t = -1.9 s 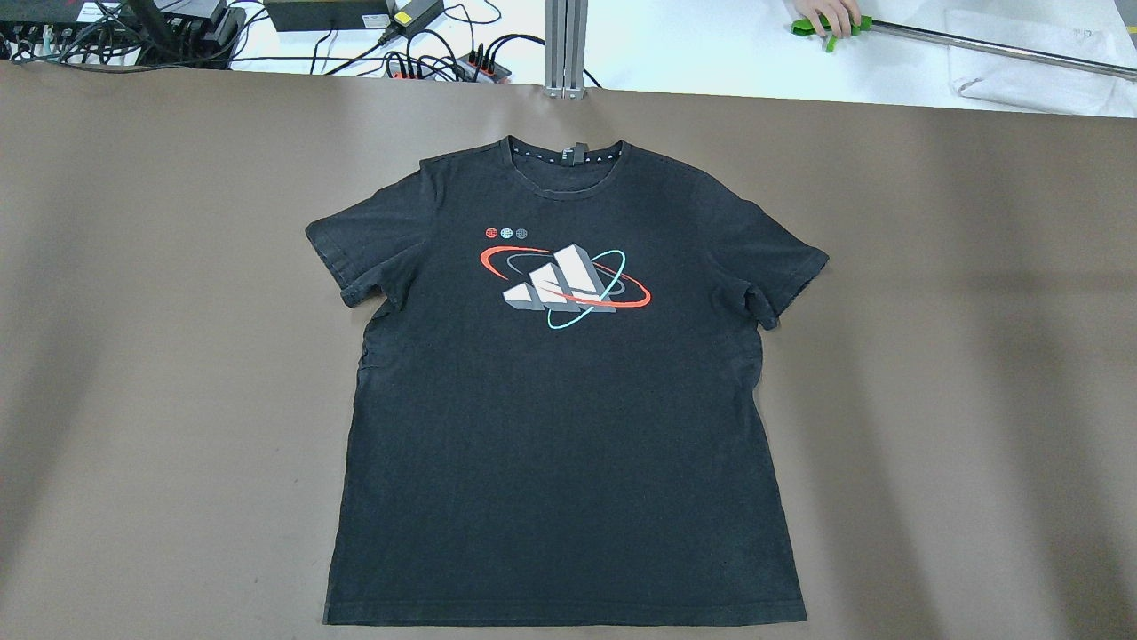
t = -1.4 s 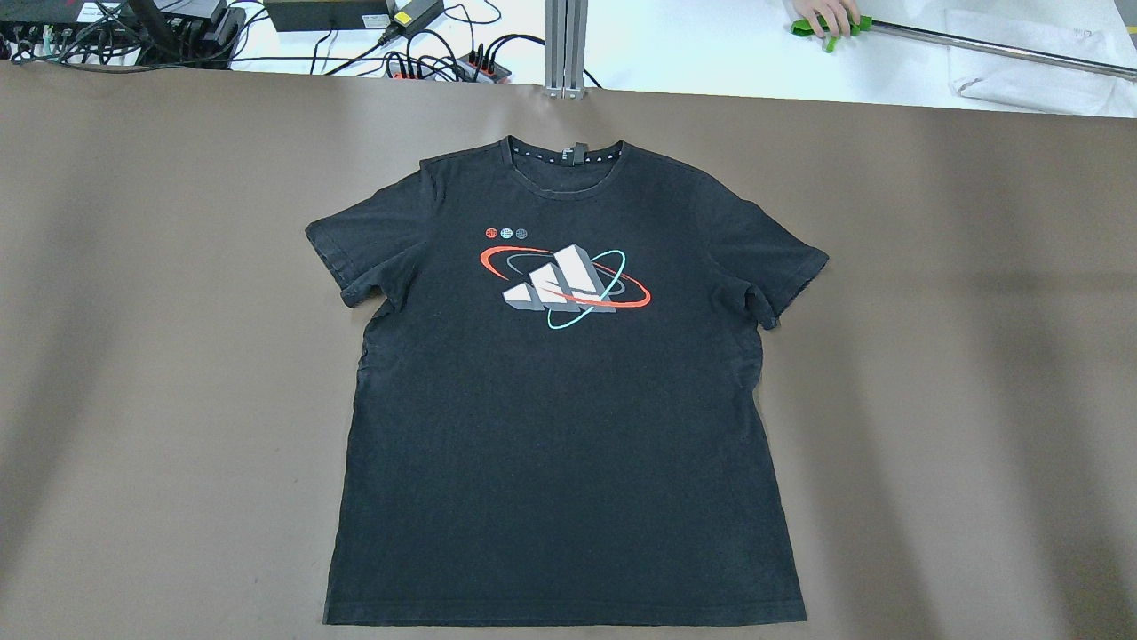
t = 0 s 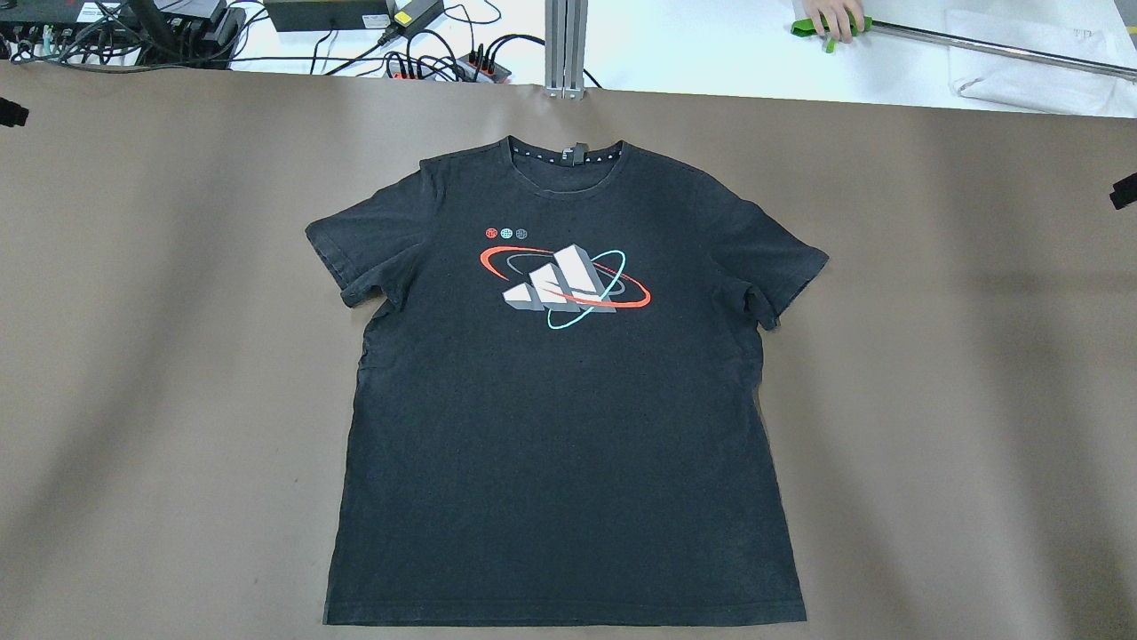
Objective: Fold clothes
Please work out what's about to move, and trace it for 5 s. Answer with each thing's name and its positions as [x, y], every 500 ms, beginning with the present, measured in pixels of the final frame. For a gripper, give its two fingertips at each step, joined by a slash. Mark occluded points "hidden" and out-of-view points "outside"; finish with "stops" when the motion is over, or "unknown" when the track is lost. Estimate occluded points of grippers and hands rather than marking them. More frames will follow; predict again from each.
robot's left gripper: outside/[29, 114] [107, 60]/[167, 80] [211, 43]/[266, 56] [258, 50]/[313, 64] [283, 58]/[337, 71] stops
robot's right gripper: [1121, 198]/outside [1061, 186]/[1125, 175] [976, 200]/[1034, 196] [895, 220]/[948, 219] [844, 232]/[896, 234] [808, 243]/[858, 246] [799, 247]/[847, 251] [801, 251]/[836, 254] [811, 254]/[815, 254] [796, 234]/[799, 235] [752, 200]/[754, 200]

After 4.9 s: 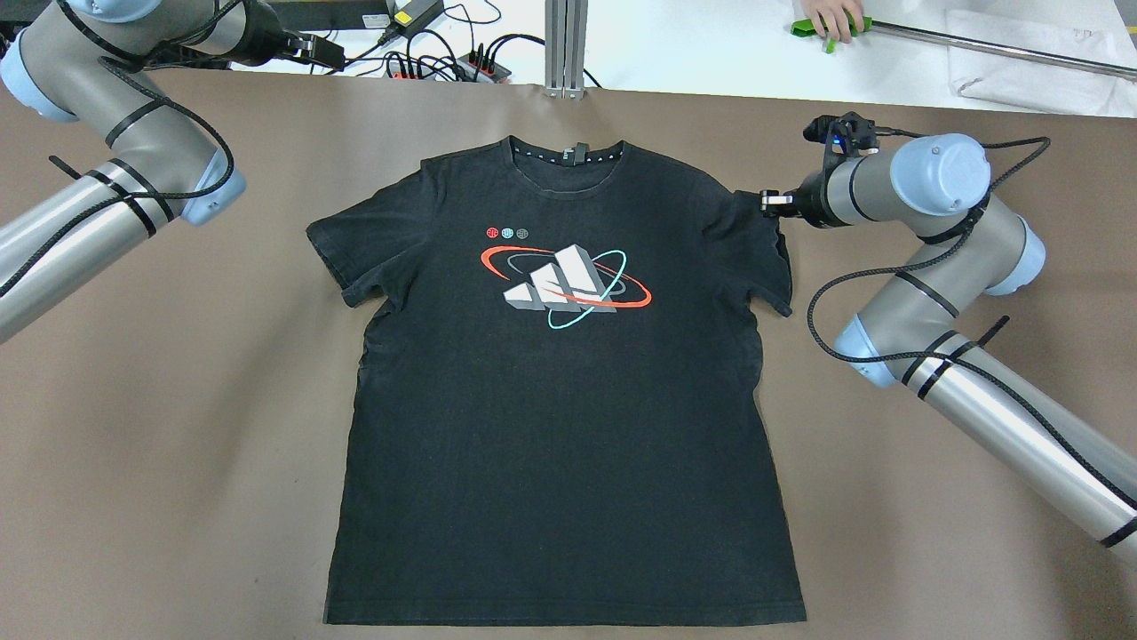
robot's left gripper: [289, 52]/[343, 63] [284, 55]/[338, 66] [281, 59]/[336, 70] [289, 65]/[343, 77] [293, 78]/[345, 91] [289, 120]/[337, 132] [282, 163]/[327, 177] [296, 203]/[341, 215] [307, 217]/[352, 229] [298, 223]/[343, 236] [309, 224]/[343, 233]
robot's right gripper: [768, 210]/[770, 210] [692, 197]/[694, 197] [641, 206]/[643, 206] [627, 204]/[644, 205] [633, 172]/[689, 177] [700, 143]/[757, 150] [720, 137]/[776, 144] stops

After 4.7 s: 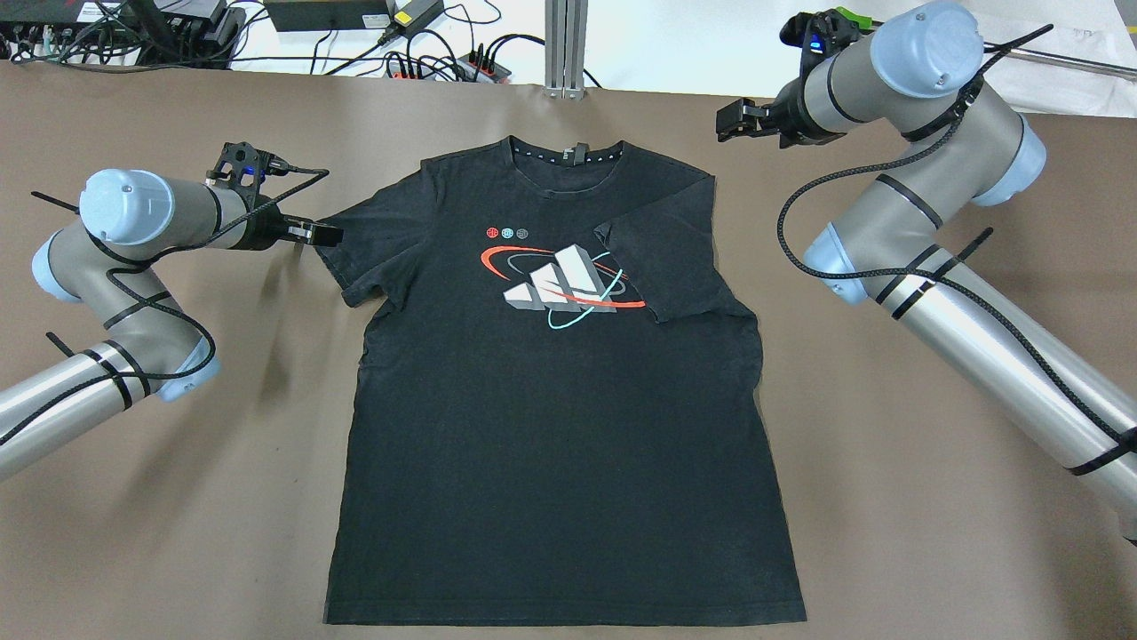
robot's left gripper: [301, 224]/[344, 235] [307, 223]/[340, 231] [308, 223]/[334, 230] [328, 225]/[331, 226] [350, 212]/[351, 212] [414, 179]/[416, 179] [495, 183]/[496, 183] [501, 191]/[523, 190] [489, 176]/[544, 175] [457, 178]/[512, 175] [374, 221]/[428, 213]
robot's right gripper: [724, 135]/[781, 141] [725, 136]/[782, 143] [724, 137]/[781, 144] [723, 136]/[780, 143] [725, 138]/[782, 145] [732, 145]/[788, 152] [743, 155]/[799, 161] [747, 159]/[802, 165] [744, 159]/[799, 166] [751, 185]/[805, 193] [776, 213]/[828, 221]

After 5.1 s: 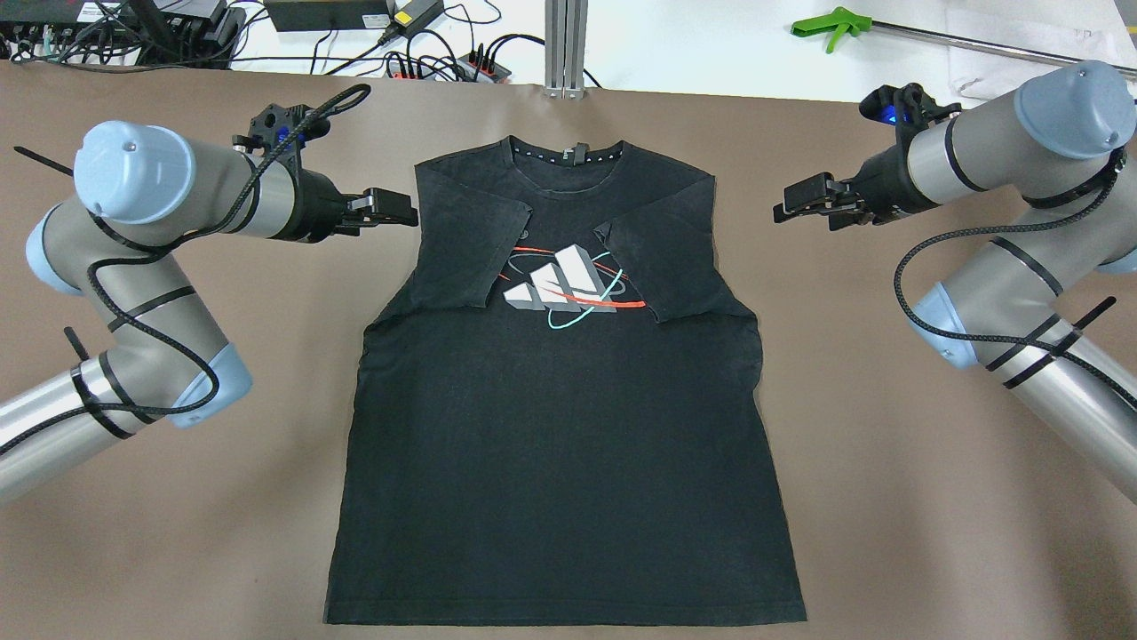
robot's left gripper: [361, 229]/[414, 219] [297, 267]/[349, 252] [296, 324]/[348, 313] [282, 400]/[338, 396] [264, 406]/[322, 403] [256, 404]/[315, 401] [255, 404]/[314, 401] [257, 403]/[316, 400] [259, 403]/[317, 399] [300, 442]/[358, 440] [307, 508]/[367, 508]
robot's right gripper: [778, 216]/[830, 224] [802, 253]/[853, 260] [863, 348]/[912, 359] [841, 483]/[888, 489] [776, 572]/[825, 572] [765, 595]/[814, 593] [761, 604]/[810, 602] [772, 603]/[790, 602] [773, 598]/[776, 598] [774, 560]/[778, 560] [779, 529]/[781, 529]

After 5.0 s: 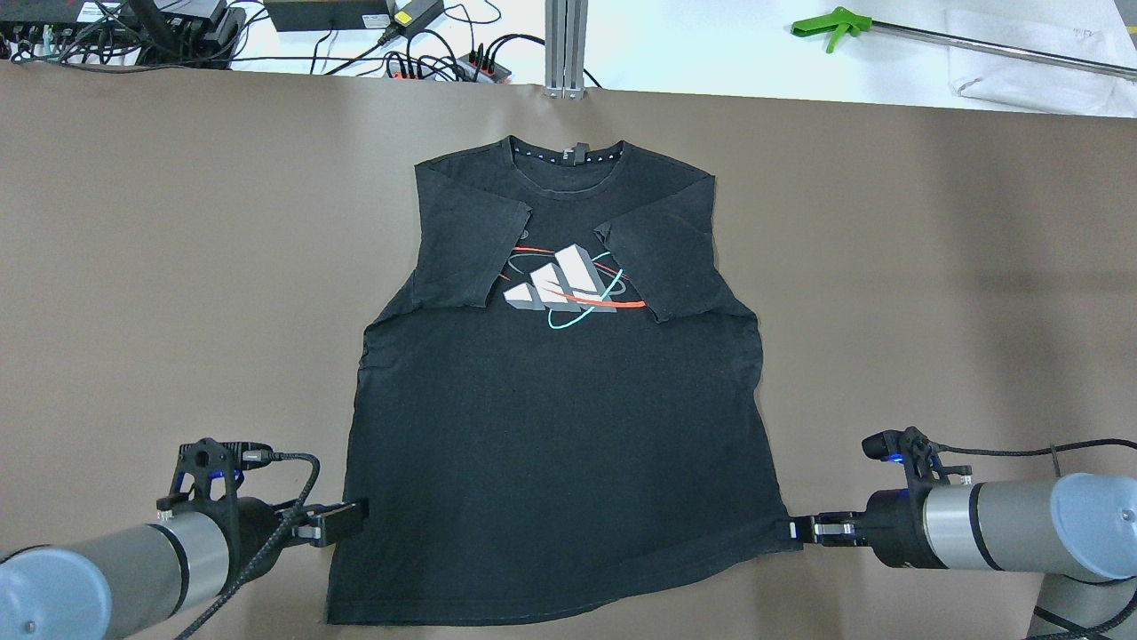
dark printed T-shirt: [556, 389] [554, 386] [554, 386] [554, 386] [554, 386] [554, 386] [556, 386] [558, 390] [560, 411] [564, 436] [575, 479]
robot's left gripper: [306, 506]/[367, 506] [332, 576]/[390, 577] [334, 582]/[391, 583] [331, 584]/[388, 585] [330, 588]/[387, 590] [340, 597]/[393, 601] [364, 593]/[382, 594] [383, 593]/[385, 593] [407, 590]/[408, 590] outside outside
robot's right gripper: [779, 529]/[781, 529] [782, 516]/[785, 516] [782, 513]/[785, 513] [781, 513]/[784, 513] [781, 512]/[783, 512] [781, 512]/[784, 512] [781, 512]/[784, 512] [785, 515]/[788, 515] [806, 540]/[809, 540] [825, 597]/[827, 597] outside

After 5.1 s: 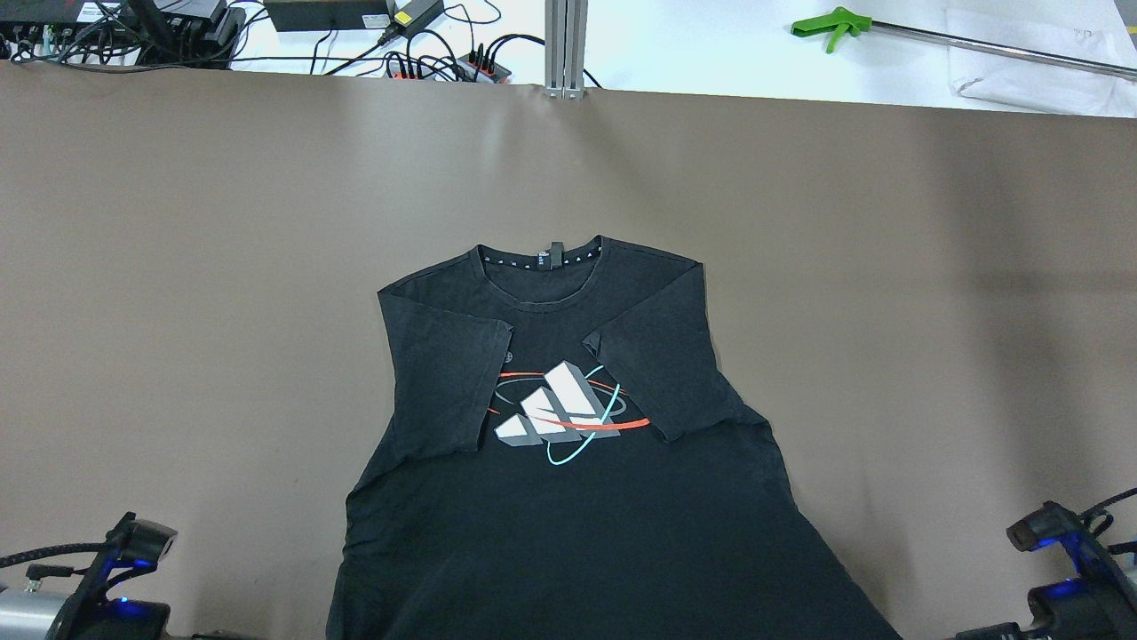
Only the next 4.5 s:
dark printed T-shirt: [577, 487] [561, 471] [562, 442] [563, 413] [559, 390] [549, 376] [544, 366] [546, 359] stops
robot's left gripper: outside [308, 554]/[309, 555] [300, 482]/[301, 482] [314, 417]/[315, 417] [352, 350]/[353, 349] [323, 300]/[324, 299] [328, 276]/[330, 275] [336, 254]/[337, 254] [368, 235]/[370, 235] [366, 234]/[368, 232]
robot's right gripper: outside [816, 565]/[817, 565] [765, 409]/[767, 410] [761, 332]/[764, 333] [775, 311]/[777, 312] [760, 289]/[763, 290] [755, 271]/[757, 273] [766, 262]/[769, 263] [744, 239]/[747, 241] [737, 229]/[745, 234]

